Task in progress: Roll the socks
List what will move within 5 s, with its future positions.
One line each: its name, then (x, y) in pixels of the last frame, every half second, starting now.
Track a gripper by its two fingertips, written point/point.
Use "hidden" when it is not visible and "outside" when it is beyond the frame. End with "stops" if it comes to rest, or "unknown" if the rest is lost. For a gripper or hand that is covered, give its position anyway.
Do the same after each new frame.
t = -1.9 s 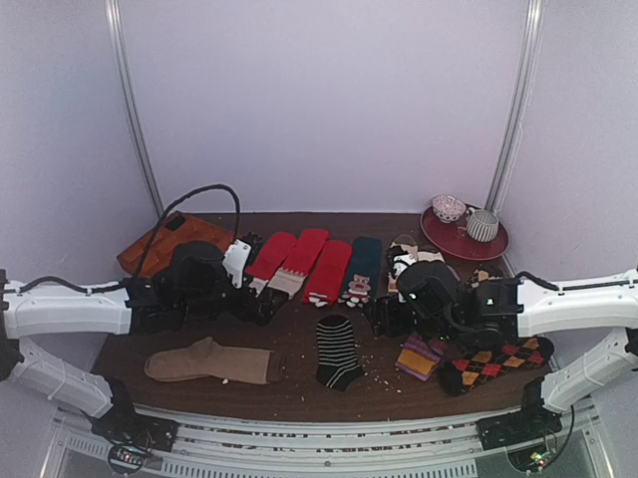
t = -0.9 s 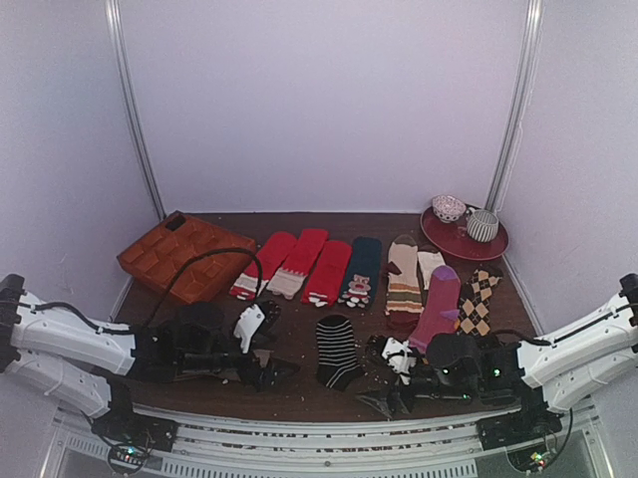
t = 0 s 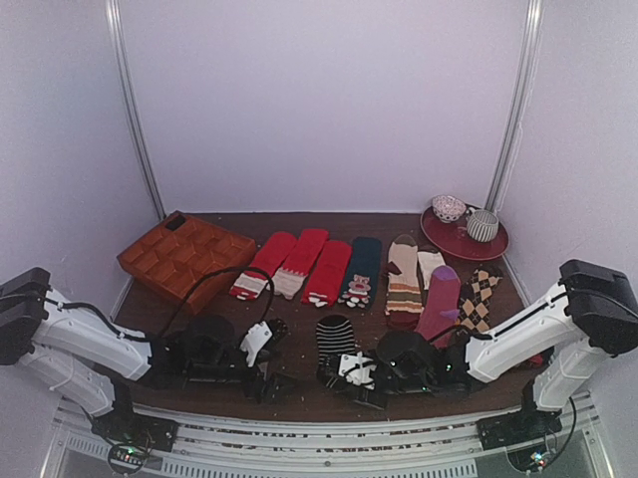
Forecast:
left gripper: (299, 383)/(279, 355) (299, 383)/(279, 355) (299, 382)/(279, 354) (303, 381)/(287, 354) (322, 390)/(317, 370) (329, 396)/(327, 373) (332, 392)/(329, 371) (340, 386)/(337, 377) (339, 388)/(336, 380) stops
right gripper: (334, 392)/(331, 376) (338, 390)/(335, 378) (335, 387)/(333, 377) (326, 385)/(324, 376) (328, 384)/(325, 377) (332, 385)/(329, 377) (333, 385)/(330, 377) (336, 385)/(333, 377) (343, 376)/(336, 364) (353, 375)/(349, 356) (352, 389)/(349, 371)

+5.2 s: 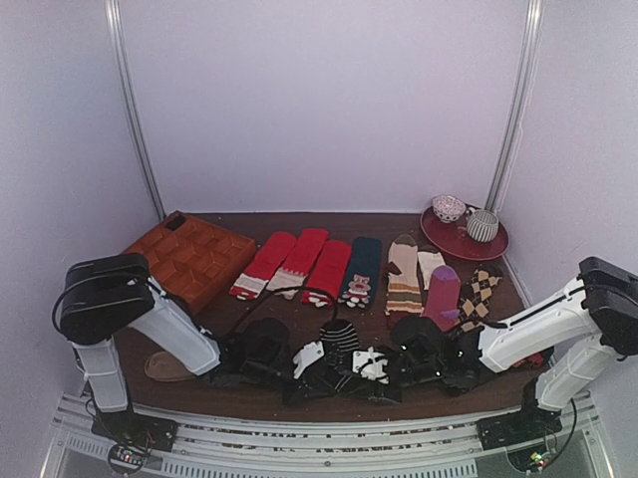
left gripper: (337, 390)/(334, 382) (321, 395)/(323, 365) (316, 387)/(317, 356) (324, 395)/(323, 368) (331, 400)/(331, 378) (338, 396)/(338, 383) (340, 396)/(340, 383) (341, 389)/(340, 381) stops
right gripper: (351, 395)/(347, 378) (344, 390)/(341, 380) (333, 396)/(330, 387) (334, 396)/(331, 387) (336, 395)/(333, 386) (338, 394)/(335, 385) (339, 393)/(336, 384) (348, 382)/(343, 369) (357, 375)/(353, 353) (354, 390)/(358, 366) (350, 395)/(349, 376)

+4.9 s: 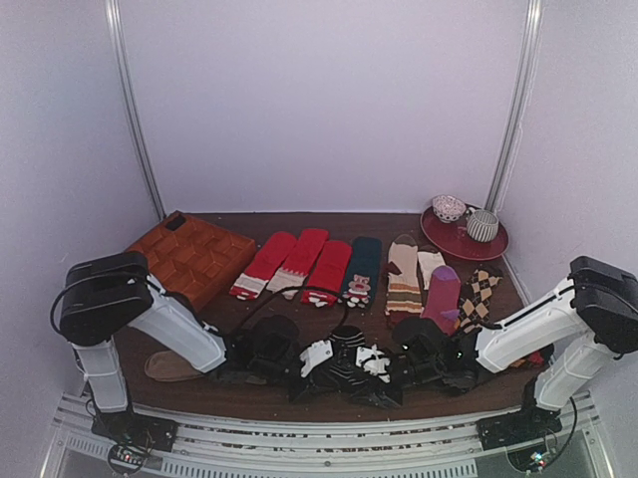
left gripper: (341, 384)/(338, 376) (340, 384)/(337, 376) (340, 384)/(337, 376) (341, 384)/(338, 376) (340, 384)/(337, 374) (314, 386)/(320, 360) (325, 384)/(327, 365) (337, 386)/(339, 371) (346, 384)/(347, 373) stops
right gripper: (351, 397)/(351, 376) (348, 389)/(346, 376) (353, 394)/(356, 376) (351, 396)/(354, 378) (347, 392)/(348, 380) (341, 384)/(340, 375) (343, 381)/(341, 373) (346, 381)/(345, 373) (350, 381)/(349, 373) (354, 383)/(352, 372) (360, 390)/(360, 371)

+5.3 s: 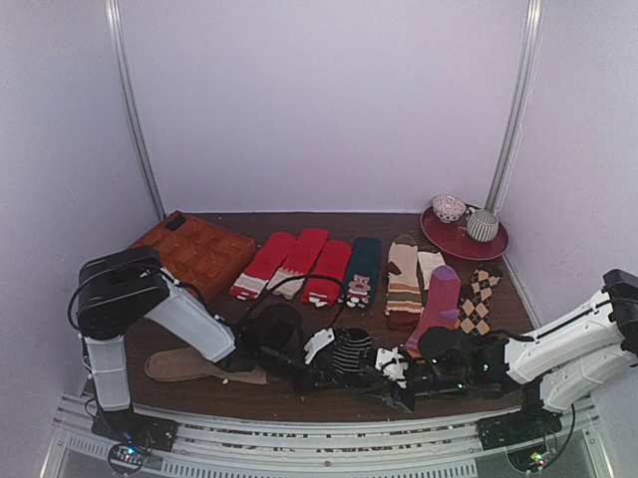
left gripper: (345, 381)/(342, 373) (345, 381)/(342, 373) (341, 382)/(339, 372) (321, 384)/(323, 362) (305, 383)/(314, 358) (329, 385)/(331, 365) (335, 386)/(336, 374) (338, 387)/(337, 377) stops
right gripper: (363, 394)/(364, 370) (366, 392)/(362, 378) (359, 388)/(354, 378) (346, 383)/(345, 373) (338, 383)/(335, 374) (341, 386)/(339, 377) (343, 386)/(341, 377) (361, 371)/(362, 361) (369, 371)/(372, 357) (362, 397)/(362, 379) (363, 397)/(358, 382)

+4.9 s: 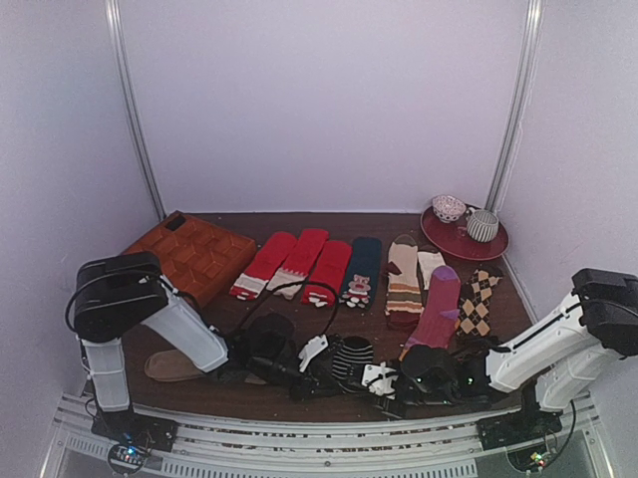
left gripper: (342, 389)/(338, 380) (334, 387)/(327, 369) (327, 386)/(319, 361) (332, 393)/(331, 371) (338, 385)/(337, 373) (342, 382)/(340, 373) (347, 378)/(343, 369) (346, 378)/(341, 369) (346, 377)/(341, 368) (333, 381)/(325, 357) (323, 383)/(316, 356)
right gripper: (366, 399)/(359, 383) (357, 391)/(355, 378) (349, 383)/(351, 372) (348, 381)/(349, 372) (351, 381)/(351, 372) (354, 380)/(355, 370) (363, 377)/(370, 359) (358, 381)/(362, 365) (356, 380)/(355, 368) (352, 377)/(354, 368) (351, 375)/(353, 366)

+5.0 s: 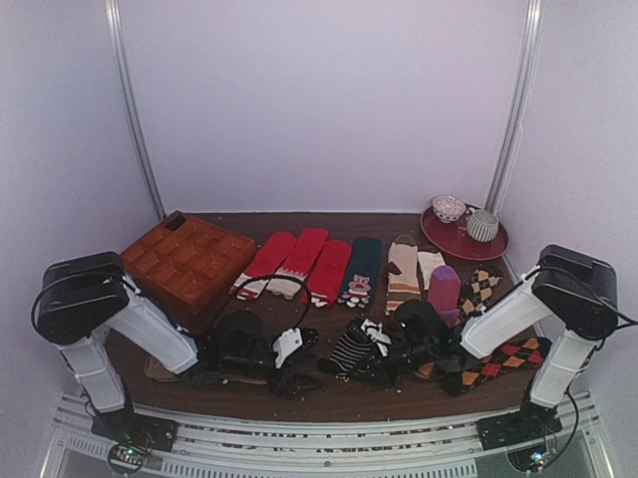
left gripper: (322, 383)/(315, 356) (333, 375)/(321, 356) (342, 375)/(333, 356) (346, 376)/(338, 357) (345, 372)/(340, 360) (345, 369)/(340, 359) (344, 369)/(338, 359) (341, 372)/(334, 356) (336, 378)/(327, 354) (331, 385)/(321, 352) (322, 370)/(304, 334)

